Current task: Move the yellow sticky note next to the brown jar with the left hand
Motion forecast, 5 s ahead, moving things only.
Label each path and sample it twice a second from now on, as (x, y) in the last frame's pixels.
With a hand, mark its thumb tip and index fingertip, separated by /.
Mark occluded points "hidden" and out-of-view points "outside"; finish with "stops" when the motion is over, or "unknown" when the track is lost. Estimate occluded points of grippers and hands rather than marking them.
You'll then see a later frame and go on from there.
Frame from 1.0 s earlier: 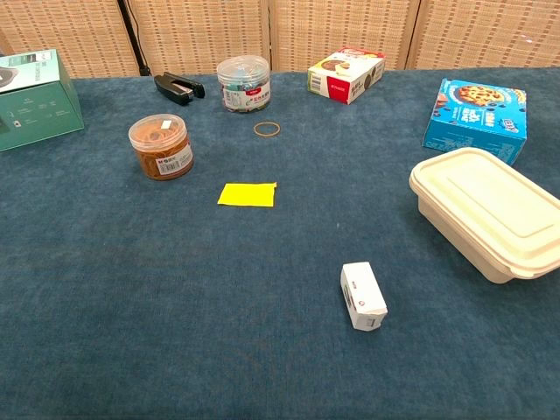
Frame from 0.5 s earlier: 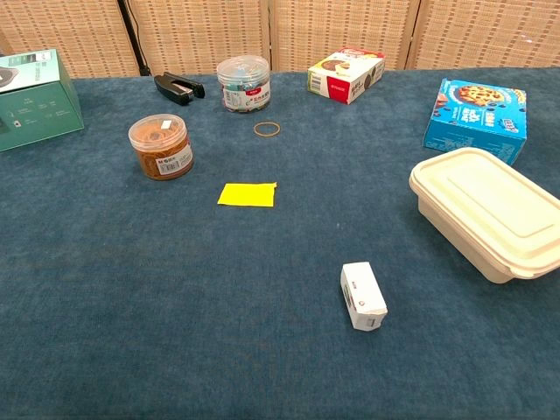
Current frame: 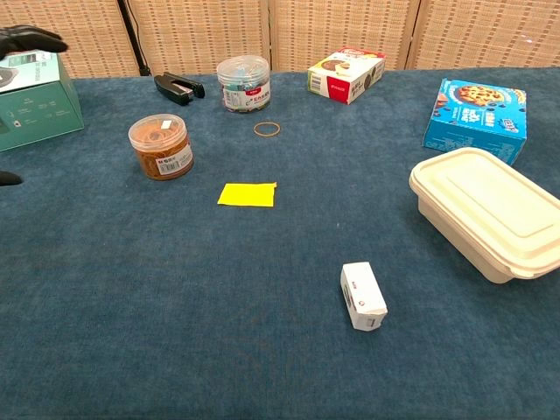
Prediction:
left robot hand: (21, 180)/(67, 47) (148, 192)/(194, 93) (209, 207)/(258, 140) (247, 195)/(281, 159) (259, 199)/(285, 171) (265, 200)/(285, 180) (266, 201)/(282, 185) (264, 201)/(273, 190) (259, 196)/(266, 186) (257, 190)/(264, 185) (256, 185)/(260, 183)

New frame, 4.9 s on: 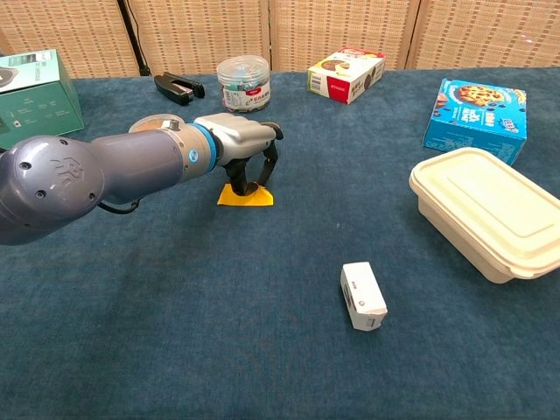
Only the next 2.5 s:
yellow sticky note: (245, 194) (244, 192) (223, 188) (180, 171) (132, 140) (137, 187)
left robot hand: (256, 186)/(261, 184) (253, 181)/(257, 179) (218, 172)/(223, 171) (174, 155)/(180, 153) (119, 117)/(129, 109) outside

